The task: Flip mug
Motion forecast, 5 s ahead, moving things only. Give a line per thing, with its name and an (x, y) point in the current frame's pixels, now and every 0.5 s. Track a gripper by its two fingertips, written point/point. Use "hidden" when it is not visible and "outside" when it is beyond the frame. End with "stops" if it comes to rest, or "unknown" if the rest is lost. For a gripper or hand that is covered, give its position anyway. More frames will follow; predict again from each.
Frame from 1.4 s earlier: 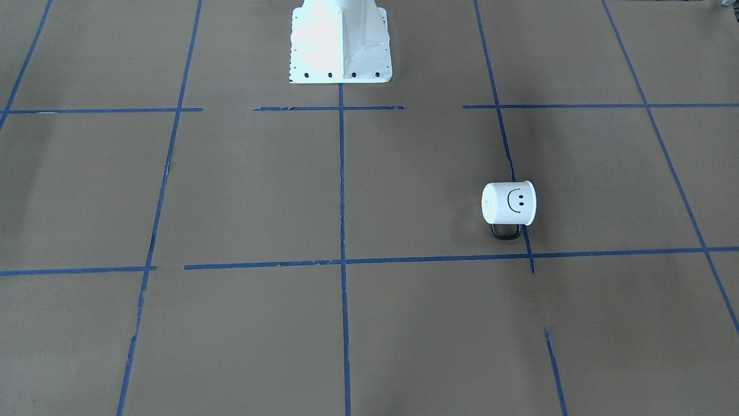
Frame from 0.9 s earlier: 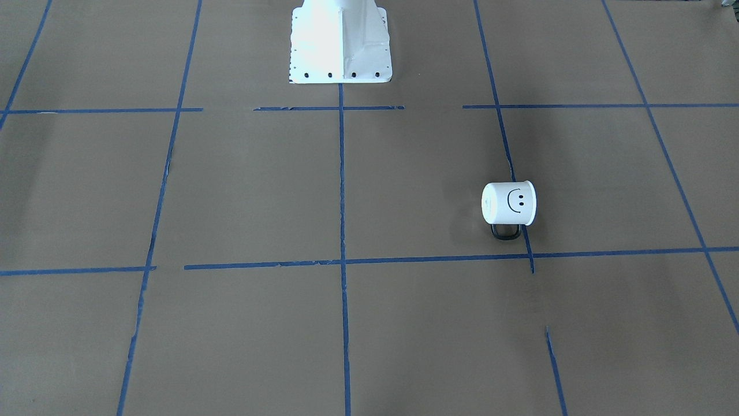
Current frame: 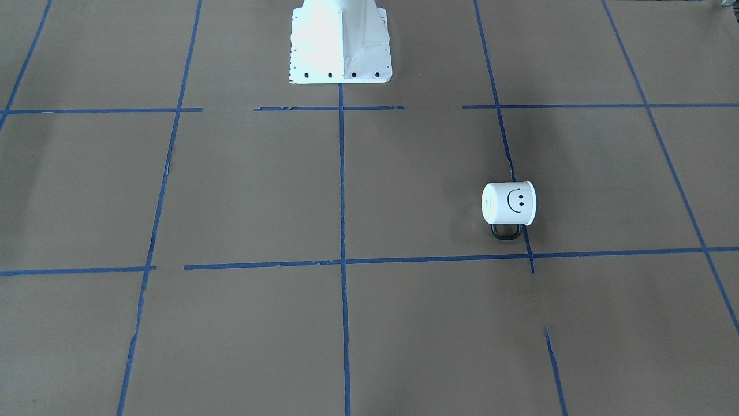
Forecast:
robot's left gripper: outside outside/(734, 172) (694, 184)/(671, 187) (654, 198)/(643, 200) (612, 206)/(611, 207) (599, 198)/(603, 189) (576, 204)/(572, 187) (559, 213)/(552, 196) (548, 210)/(541, 193) (538, 207)/(531, 191) (523, 204)/(516, 189)

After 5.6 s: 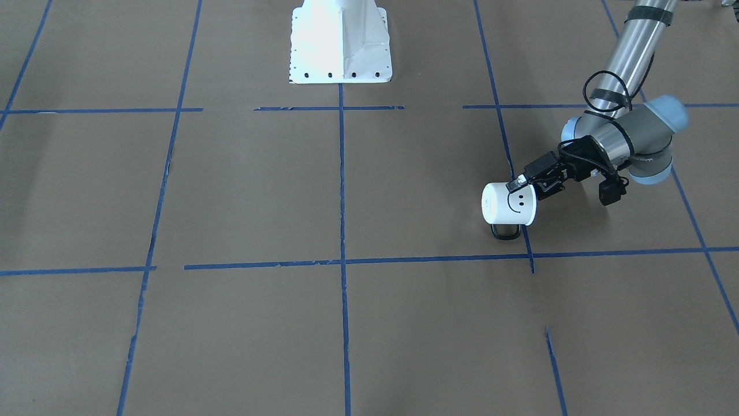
white smiley mug with black handle: (509, 206) (503, 202) (496, 199) (484, 196) (429, 196) (375, 196) (349, 191) stops
robot's left gripper: (513, 203)/(507, 192) (506, 194)/(506, 193) (502, 183)/(502, 182) (462, 202)/(462, 201) (391, 220)/(389, 220) (336, 207)/(334, 208) (329, 199)/(327, 200) (329, 194)/(326, 194) (325, 191)/(323, 191) (326, 195)/(323, 196) (341, 189)/(306, 192)

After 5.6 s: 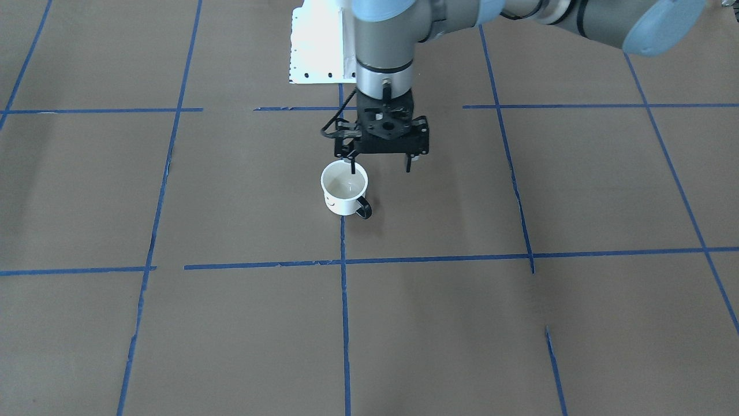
robot's left gripper: (405, 171)/(355, 173) (583, 174)/(524, 171) outside/(716, 151) outside outside outside outside outside outside outside outside

